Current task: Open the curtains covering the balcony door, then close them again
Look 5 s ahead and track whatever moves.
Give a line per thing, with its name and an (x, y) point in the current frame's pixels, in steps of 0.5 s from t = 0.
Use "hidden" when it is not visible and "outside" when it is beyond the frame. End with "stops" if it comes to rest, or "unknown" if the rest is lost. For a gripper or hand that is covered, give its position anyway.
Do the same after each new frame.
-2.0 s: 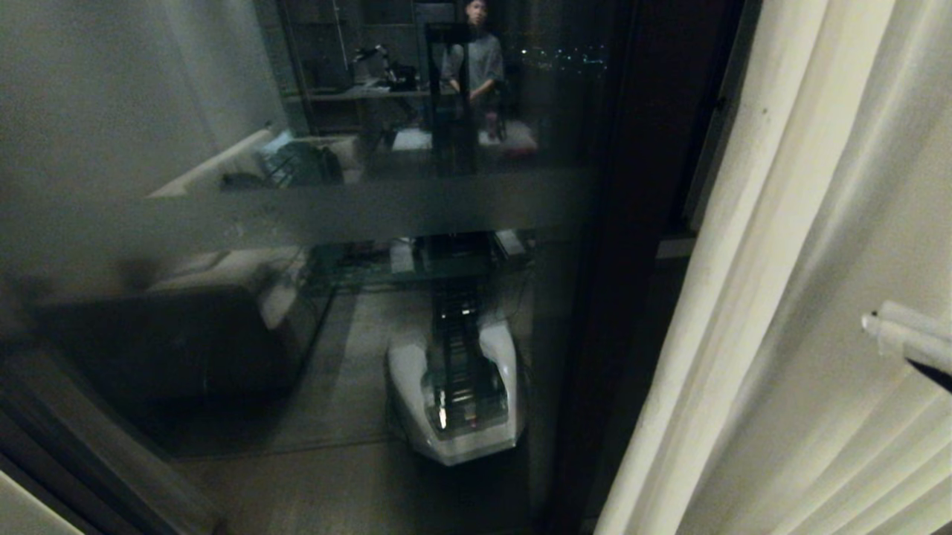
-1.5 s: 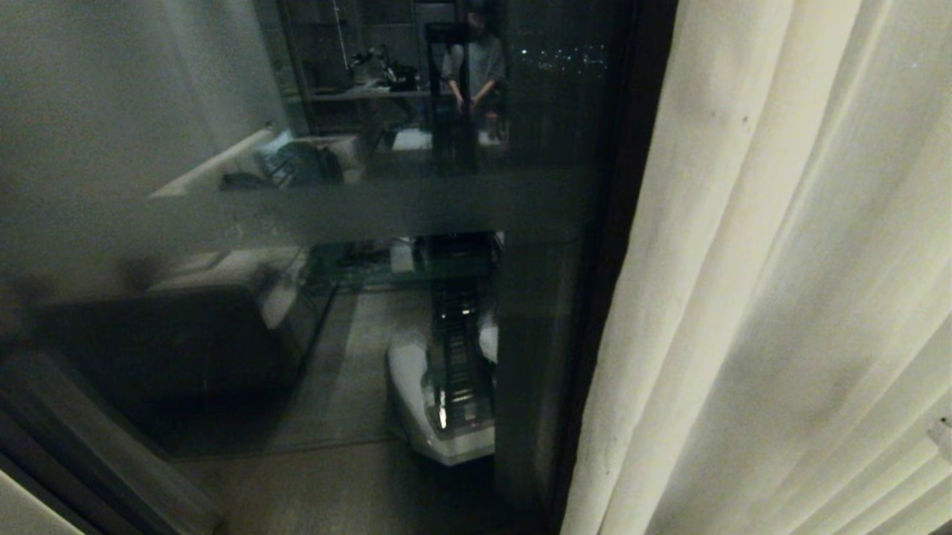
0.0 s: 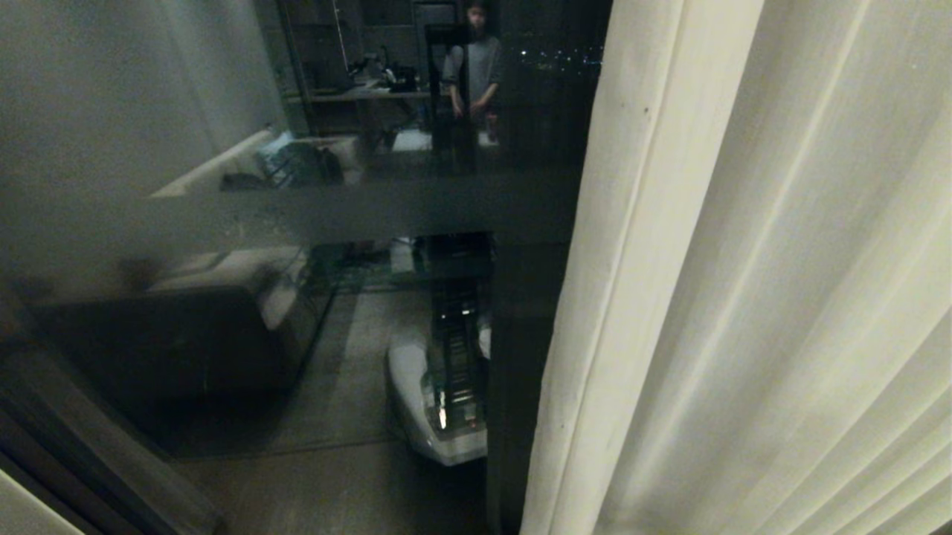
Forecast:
white sheer curtain: (759, 278) (780, 280) (808, 293) (829, 308) (819, 301) (806, 294) (797, 290) (809, 302) (846, 355) (870, 399) (885, 435)
white sheer curtain: hidden hidden hidden (35, 493) (34, 493) (37, 491) (40, 487) (43, 483) (57, 460) (71, 429) (86, 386)

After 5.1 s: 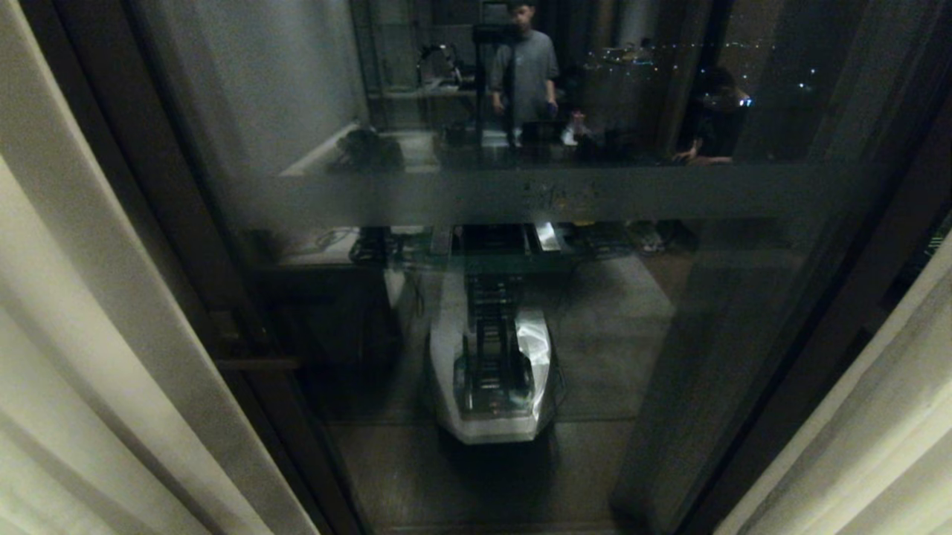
white sheer curtain: (887, 440) (895, 464) stops
white sheer curtain: (88, 379) (102, 352) stops

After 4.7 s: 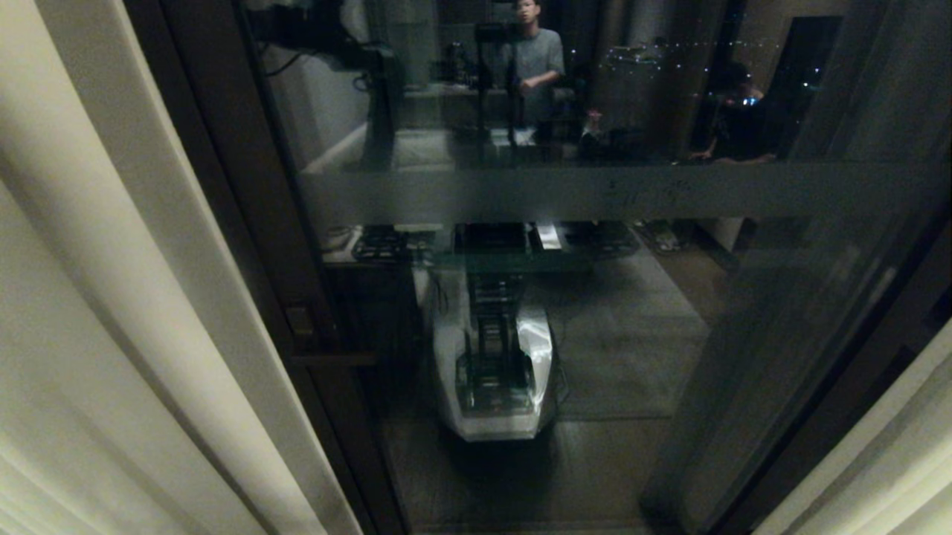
white sheer curtain: (104, 349) (104, 349) (104, 349) (104, 349) (104, 349) (104, 349) (104, 349) (107, 345) (120, 324) (125, 315) (123, 315)

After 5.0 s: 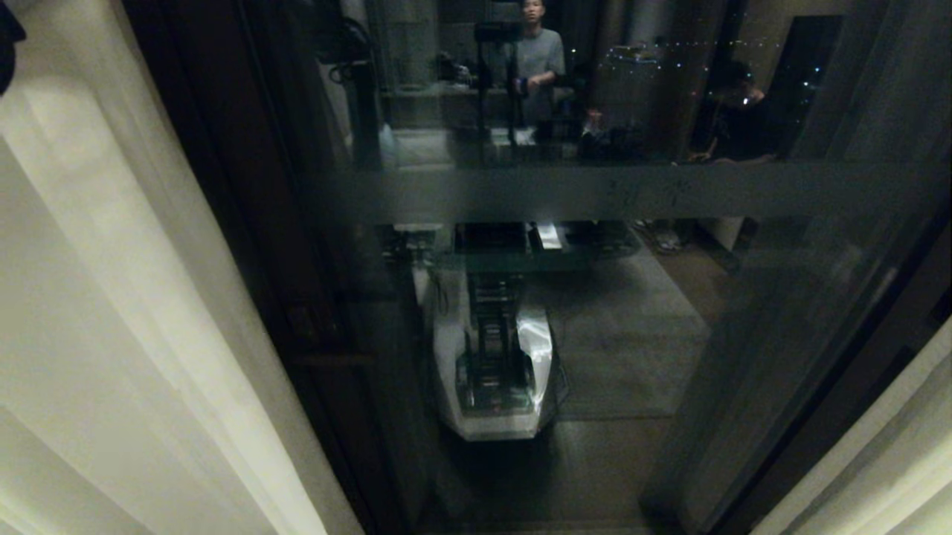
white sheer curtain: (895, 465) (888, 451) (874, 420) (857, 371) (840, 320) (787, 301) (734, 282) (682, 264) (655, 264) (624, 262) (587, 257)
white sheer curtain: (123, 315) (125, 314) (128, 308) (128, 308) (128, 309) (137, 305) (146, 301) (154, 298) (139, 313) (124, 326) (114, 334)

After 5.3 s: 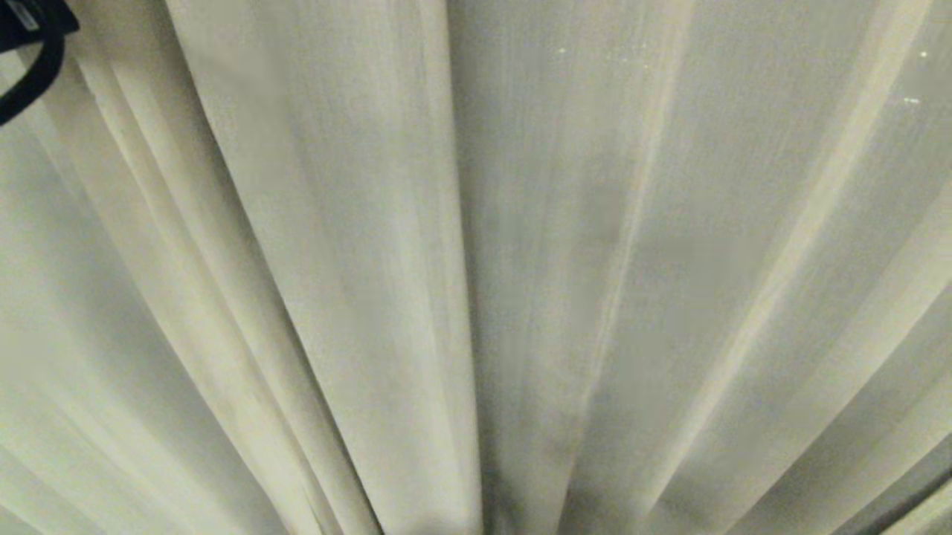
white sheer curtain: (573, 256) (577, 256) (582, 257) (587, 257) (601, 259) (616, 259) (636, 260) (609, 258) (543, 253) (520, 254) (504, 256)
white sheer curtain: (113, 334) (116, 332) (119, 330) (121, 325) (133, 317) (147, 308) (164, 296) (140, 311) (97, 386) (64, 447) (46, 480)
robot's left gripper: outside outside outside outside outside outside (221, 2) outside outside outside outside

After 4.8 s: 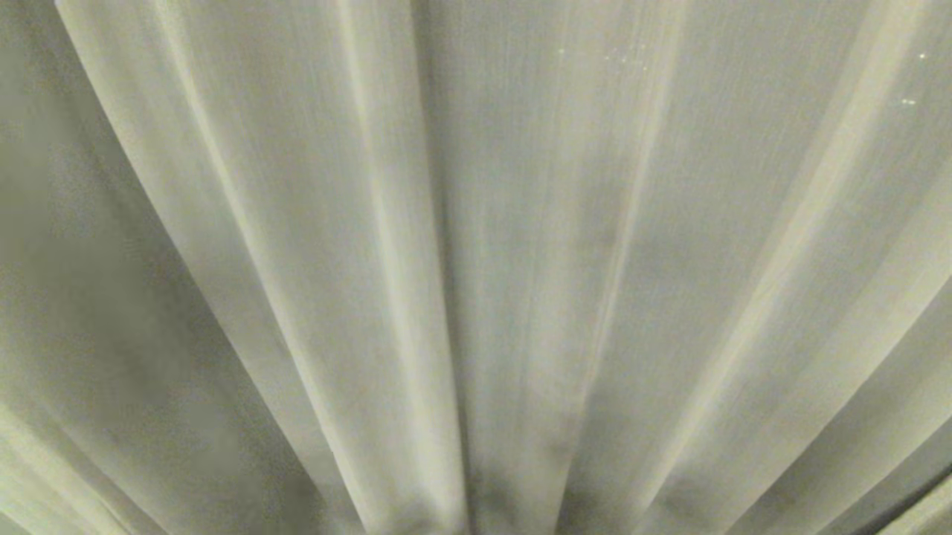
white sheer curtain: (506, 256) (502, 256) (499, 257) (506, 256) (514, 254) (511, 255) (506, 256) (501, 258) (490, 262) (483, 265) (480, 266)
white sheer curtain: (45, 483) (48, 476) (52, 469) (67, 445) (74, 433) (70, 441) (64, 452) (58, 464) (51, 481) (41, 499) (30, 509)

